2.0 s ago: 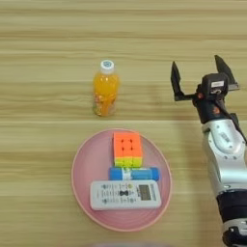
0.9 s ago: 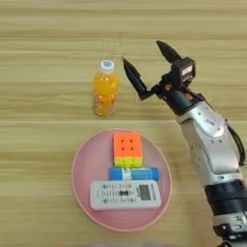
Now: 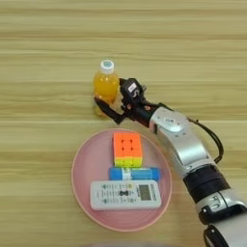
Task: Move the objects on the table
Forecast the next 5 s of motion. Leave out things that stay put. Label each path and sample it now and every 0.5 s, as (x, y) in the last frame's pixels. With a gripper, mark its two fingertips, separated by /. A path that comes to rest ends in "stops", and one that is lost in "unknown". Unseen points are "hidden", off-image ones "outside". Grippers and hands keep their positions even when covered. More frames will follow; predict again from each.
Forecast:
orange juice bottle: (106, 90) (106, 89) (112, 64) (185, 68) (201, 96) (198, 100) (196, 101) stops
black robot gripper: (95, 98)/(115, 78) (95, 96)/(113, 81) (100, 71)/(121, 58) (169, 76)/(192, 64) (186, 101)/(210, 90) (184, 105)/(207, 93) (177, 111)/(204, 94) (181, 92)/(214, 74) (184, 68)/(219, 48) (155, 107)/(180, 77) (131, 144)/(146, 105)

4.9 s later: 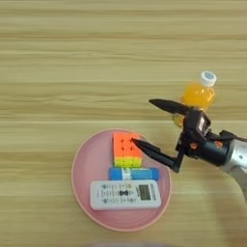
Rubik's cube: (128, 149) (128, 149) (128, 149) (128, 136) (128, 114) (156, 125) (190, 144) (194, 150) stops
blue glue stick: (134, 174) (134, 174) (134, 174) (134, 172) (134, 169) (133, 169) (132, 169) (132, 167) stops
black robot gripper: (131, 139)/(149, 101) (130, 163)/(135, 122) (124, 169)/(126, 131) (121, 152)/(126, 118) (122, 127)/(129, 95) (149, 135)/(157, 107) (183, 152)/(191, 127) (186, 163)/(196, 133) (185, 157)/(194, 122) (185, 147)/(192, 109) (171, 158)/(174, 109)

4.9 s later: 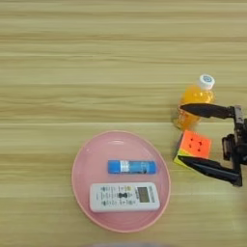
blue glue stick: (132, 167) (132, 167) (132, 167) (132, 167) (133, 166) (134, 165) (136, 148) (175, 116) (213, 121) (219, 140) (215, 146)
white remote control: (125, 197) (125, 197) (125, 197) (123, 196) (117, 197) stops
black robot gripper: (178, 156)/(180, 107) (147, 164)/(150, 117) (123, 173)/(127, 128) (125, 182)/(125, 142) (126, 179)/(126, 155) (126, 173)/(126, 158) (127, 155)/(129, 140) (165, 121)/(170, 107) (201, 124)/(207, 111) (207, 142)/(213, 131) (203, 150)/(209, 138)

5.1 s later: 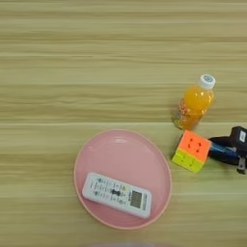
black robot gripper: (203, 151)/(208, 139) (202, 152)/(208, 135) (203, 144)/(210, 118) (203, 135)/(212, 101) (199, 137)/(205, 90) (156, 172)/(157, 120) (136, 199)/(130, 144) (127, 218)/(120, 163) (122, 226)/(114, 173) (120, 225)/(113, 175) (118, 217)/(113, 177)

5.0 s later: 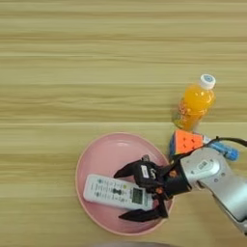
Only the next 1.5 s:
white remote control: (118, 194) (119, 183) (124, 155) (138, 112)
black robot gripper: (118, 217)/(113, 177) (116, 199)/(115, 169) (119, 170)/(120, 142) (132, 125)/(138, 99)

